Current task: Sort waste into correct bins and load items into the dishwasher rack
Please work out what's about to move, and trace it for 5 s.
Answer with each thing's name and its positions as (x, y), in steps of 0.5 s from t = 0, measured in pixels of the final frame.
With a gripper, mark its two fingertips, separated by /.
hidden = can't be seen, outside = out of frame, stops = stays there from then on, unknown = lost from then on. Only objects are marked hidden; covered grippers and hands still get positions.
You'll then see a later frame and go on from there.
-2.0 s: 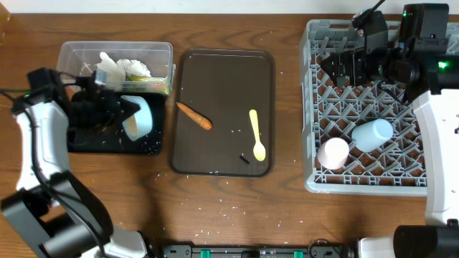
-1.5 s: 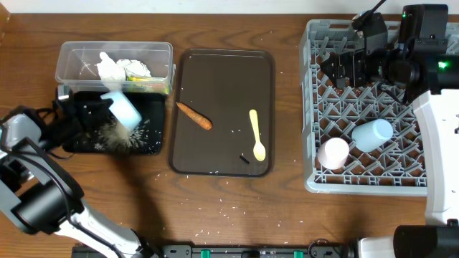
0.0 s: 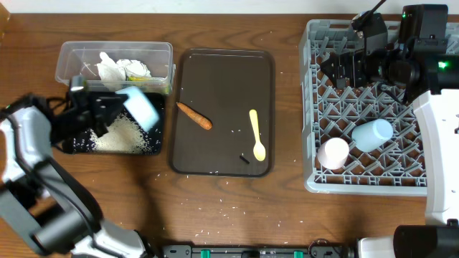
light blue bowl: (138, 108) (158, 122) (178, 135) (194, 146) (194, 146) (194, 146) (209, 131) (318, 57) (383, 20) (374, 34) (359, 43)
orange carrot: (195, 116) hidden hidden hidden (195, 116) (195, 116) (197, 113) (203, 100) (207, 88) stops
robot's left gripper: (130, 98)/(130, 98) (196, 130)/(197, 130) (212, 146)/(214, 146) (177, 111)/(199, 108) (113, 114)/(134, 103) (106, 117)/(128, 106) (106, 118)/(127, 106) (106, 118)/(127, 106) (111, 117)/(131, 106) (114, 118)/(134, 107) (113, 114)/(133, 103)
robot's right gripper: (321, 66)/(352, 57) (314, 67)/(344, 56) (314, 68)/(344, 57) (289, 66)/(317, 59) (214, 118)/(233, 114) (209, 142)/(215, 140) (224, 133)/(224, 133) (358, 43)/(358, 43) (391, 23)/(391, 23) (386, 33)/(386, 33) (362, 42)/(367, 40)

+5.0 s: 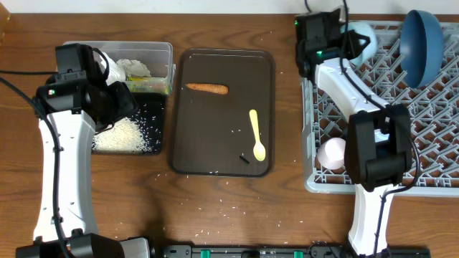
light blue bowl: (359, 43) (352, 55) (349, 59) (349, 59) (349, 59) (349, 59) (349, 59) (349, 59) (349, 59) hidden hidden
yellow plastic spoon: (257, 136) (257, 136) (257, 136) (257, 136) (257, 136) (257, 136) (256, 136) (256, 135) (257, 130) (311, 76) (326, 74)
robot's left gripper: (113, 114)/(133, 103) (113, 112)/(133, 101) (113, 114)/(133, 102) (137, 111)/(158, 104) (140, 114)/(161, 108) (139, 115)/(160, 108) (139, 113)/(159, 107) (139, 113)/(159, 107) (139, 113)/(159, 107) (139, 113)/(159, 106) (138, 110)/(159, 103)
robot's right gripper: (362, 42)/(367, 40) (331, 45)/(357, 35) (260, 43)/(289, 31) (246, 101)/(265, 97) (243, 142)/(256, 141) (244, 134)/(260, 133) (249, 135)/(261, 130) (257, 138)/(260, 136) (258, 128)/(258, 128) (317, 79)/(317, 79) (321, 74)/(331, 73)

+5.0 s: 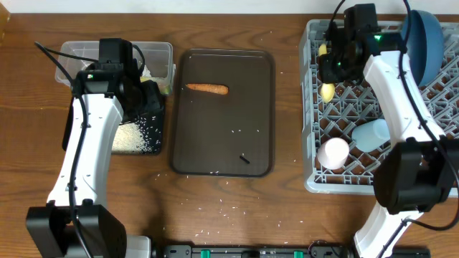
orange carrot: (207, 88) (207, 88) (207, 88) (207, 88) (207, 90) (195, 101) (149, 107) (132, 121) (121, 137) stops
yellow plastic spoon: (326, 74) (322, 80) (317, 86) (314, 90) stops
dark brown serving tray: (222, 113) (222, 113) (222, 113) (222, 113) (222, 115) (222, 124) (222, 129) stops
robot's left gripper: (138, 110)/(159, 103) (154, 98)/(174, 91) (199, 71)/(221, 56) (196, 89)/(213, 71) (202, 90)/(210, 82) (201, 105)/(206, 103) (149, 96)/(154, 92) (111, 133)/(113, 129) (113, 141)/(118, 124) (93, 116)/(105, 85) (92, 117)/(105, 83)
robot's right gripper: (321, 74)/(331, 73) (309, 73)/(334, 71) (310, 75)/(337, 74) (309, 79)/(337, 78) (308, 80)/(336, 79) (307, 81)/(334, 80) (307, 81)/(334, 80) (306, 81)/(334, 79) (306, 79)/(333, 78) (330, 54)/(376, 47) (384, 125)/(449, 110)

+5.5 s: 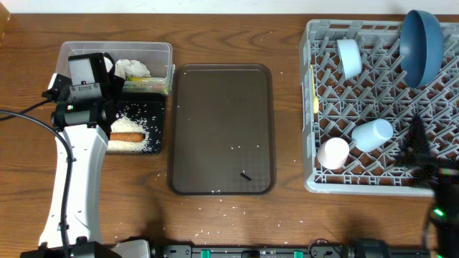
robot's left gripper: (92, 117)/(106, 83) (92, 117)/(106, 83) (92, 117)/(106, 83) (92, 117)/(106, 83) (87, 120)/(100, 84) (98, 95)/(138, 82) (122, 133)/(158, 129) (123, 147)/(158, 143) stops
robot's right gripper: (414, 113)/outside (359, 128)/(403, 130) (340, 145)/(378, 147) stops

